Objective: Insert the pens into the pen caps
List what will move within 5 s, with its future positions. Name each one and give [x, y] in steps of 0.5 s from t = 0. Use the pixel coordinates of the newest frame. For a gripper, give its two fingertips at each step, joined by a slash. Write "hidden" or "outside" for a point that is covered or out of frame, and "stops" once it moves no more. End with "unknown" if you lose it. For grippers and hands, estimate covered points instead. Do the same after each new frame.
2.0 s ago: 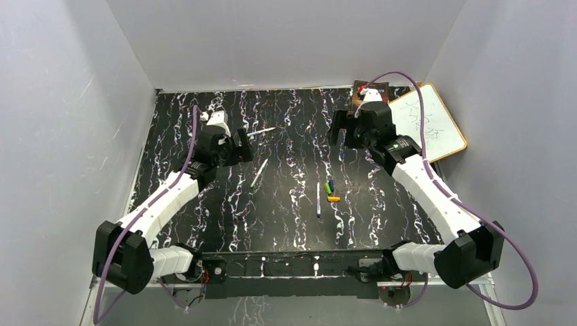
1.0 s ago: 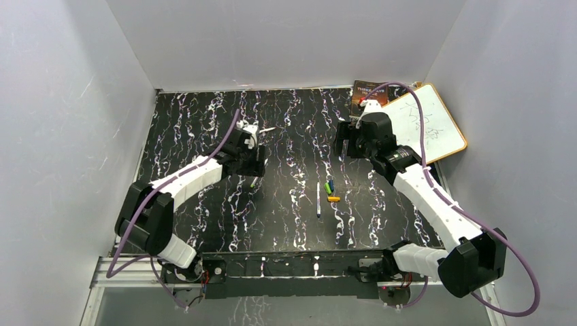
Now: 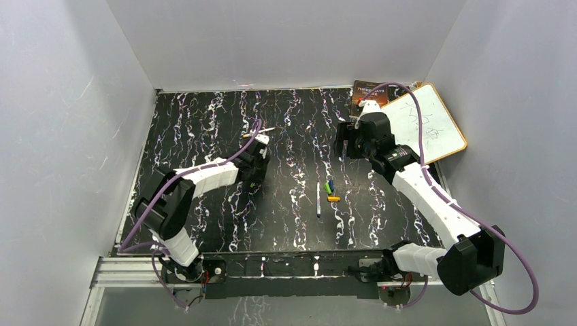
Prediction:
green pen cap: [327, 188] [327, 188] [327, 188] [327, 188] [327, 188] [327, 188] [328, 189] [327, 189] [326, 189] [317, 167] [304, 150]
robot's left gripper: [250, 176]/[260, 178] [257, 175]/[259, 176] [258, 177]/[260, 177] [258, 179]/[260, 180] [257, 182]/[259, 182] [257, 182]/[259, 182] [257, 182]/[259, 183] [257, 182]/[259, 183] [257, 183]/[259, 183] [257, 182]/[259, 183] [264, 182]/[266, 183]
robot's right gripper: [334, 145]/[355, 145] [334, 145]/[355, 145] [337, 154]/[348, 155] [335, 179]/[338, 179] [329, 186]/[335, 186] [325, 185]/[331, 185] [323, 186]/[329, 185] [322, 188]/[330, 186] [324, 188]/[327, 188] [323, 188]/[326, 187] [311, 158]/[314, 157]

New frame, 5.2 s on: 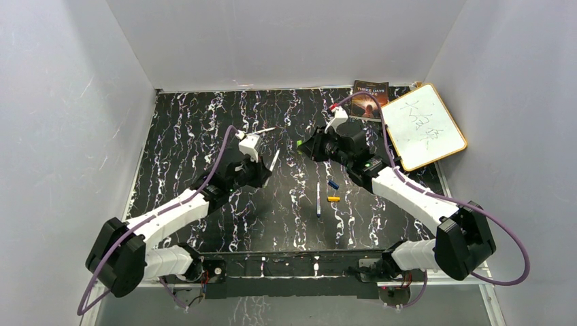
white pen with green tip: [270, 167] [273, 161] [277, 156] [278, 156] [279, 154] [279, 153] [278, 153] [279, 152] stops
green pen cap: [299, 147] [290, 133] [286, 123] stops
robot's left gripper: [270, 172]/[271, 173] [272, 165]/[274, 166] [275, 162]/[277, 163] [278, 163]/[279, 163] [277, 160]/[279, 161] [277, 161]/[278, 161] [276, 159]/[278, 160] [278, 157]/[280, 157] [276, 152]/[278, 153] [278, 149]/[280, 150] [279, 149]/[281, 149]
robot's right gripper: [299, 146]/[301, 146] [289, 133]/[291, 133] [286, 123]/[287, 123] [284, 122]/[285, 122] [284, 123]/[285, 122] [283, 124]/[284, 123] stops

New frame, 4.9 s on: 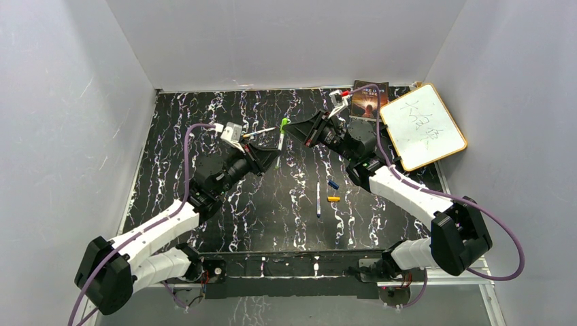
white pen with green tip: [280, 149] [283, 148] [283, 155] [283, 158] [283, 158] [283, 158] [284, 156] [284, 156] [280, 159] [274, 166] [276, 167]
green pen cap: [284, 125] [285, 126] [282, 134] [281, 136] [281, 137] [281, 136] [282, 135] [283, 136] [281, 141] [277, 149] [279, 151]
robot's left gripper: [278, 149]/[280, 149] [282, 148]/[283, 149] [281, 143]/[286, 145] [277, 141]/[290, 148] [276, 146]/[288, 153] [282, 152]/[290, 157] [285, 152]/[286, 153] [284, 153]/[285, 154] [282, 155]/[283, 155] [276, 164]/[277, 165] [277, 162]/[278, 163]

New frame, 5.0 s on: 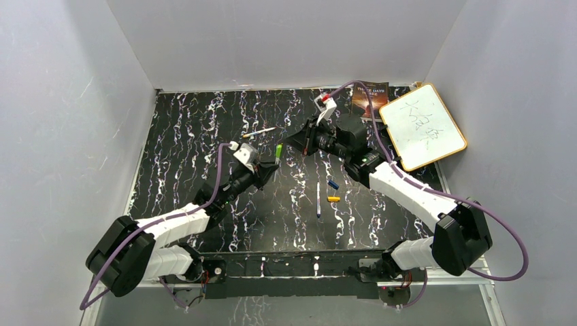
white pen with green tip: [276, 167] [282, 170] [283, 171] [284, 171] [288, 169] [289, 167] [290, 164] [290, 165] [290, 165] [288, 153] [288, 152]
green pen cap: [279, 151] [284, 154] [285, 154] [286, 155] [288, 153] [289, 149] [291, 147] [291, 148] [291, 149] [287, 132] [287, 132]
robot's left gripper: [277, 164]/[279, 165] [283, 165]/[285, 166] [284, 167]/[285, 168] [286, 164]/[287, 165] [288, 163]/[289, 164] [289, 159]/[290, 160] [291, 157]/[292, 158] [291, 157]/[292, 158] [291, 157]/[292, 158] [288, 147]/[289, 147] [288, 146]/[289, 146]

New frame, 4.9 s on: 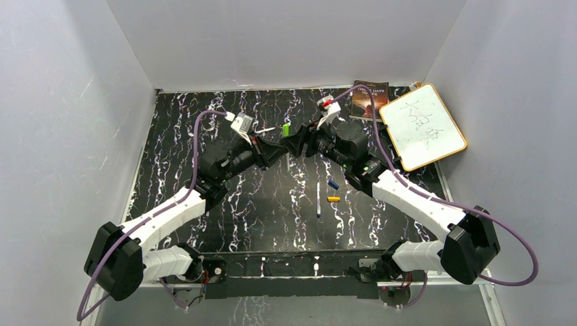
white pen with green tip: [288, 152] [290, 153] [290, 156] [293, 158] [296, 161] [297, 165] [298, 169] hidden [298, 169] stops
green pen cap: [286, 131] [290, 137] hidden hidden hidden hidden [299, 154] [300, 147] [299, 158] stops
robot's left gripper: [287, 146]/[288, 147] [290, 153]/[291, 153] [291, 155]/[292, 156] [288, 153]/[294, 158] [272, 153]/[284, 162] stops
robot's right gripper: [280, 139]/[292, 134] [281, 143]/[293, 137] [283, 138]/[286, 136] [285, 136]/[287, 135] [292, 136]/[295, 134] [293, 148]/[295, 146] [292, 153]/[294, 151] [293, 145]/[296, 143] [293, 157]/[295, 155] [291, 157]/[294, 155] [288, 152]/[290, 151]

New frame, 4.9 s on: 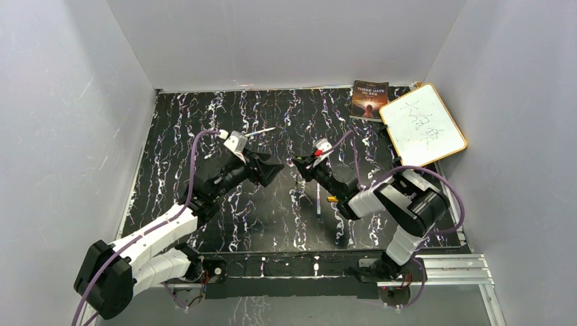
white pen with green tip: [297, 174] hidden hidden hidden [280, 163] [260, 157] [236, 162] [230, 165] stops
green pen cap: [298, 159] hidden hidden hidden [284, 149] [263, 142] [237, 146] hidden hidden hidden hidden
robot's left gripper: [271, 156]/[284, 164] [270, 160]/[287, 175] [273, 159]/[287, 177] [284, 169]/[285, 172] [284, 169]/[285, 170] [264, 153]/[266, 153] [229, 164]/[231, 164] [223, 163]/[237, 161] [223, 144]/[236, 143] [256, 147]/[269, 148] [249, 150]/[271, 151]
robot's right gripper: [292, 157]/[295, 156] [285, 140]/[287, 138] [279, 154]/[280, 152] [278, 153]/[279, 151] [280, 151]/[284, 141] [305, 134]/[318, 131] [308, 143]/[321, 140] [308, 146]/[322, 142] [321, 145]/[331, 144] [323, 180]/[328, 180] [315, 196]/[323, 195]

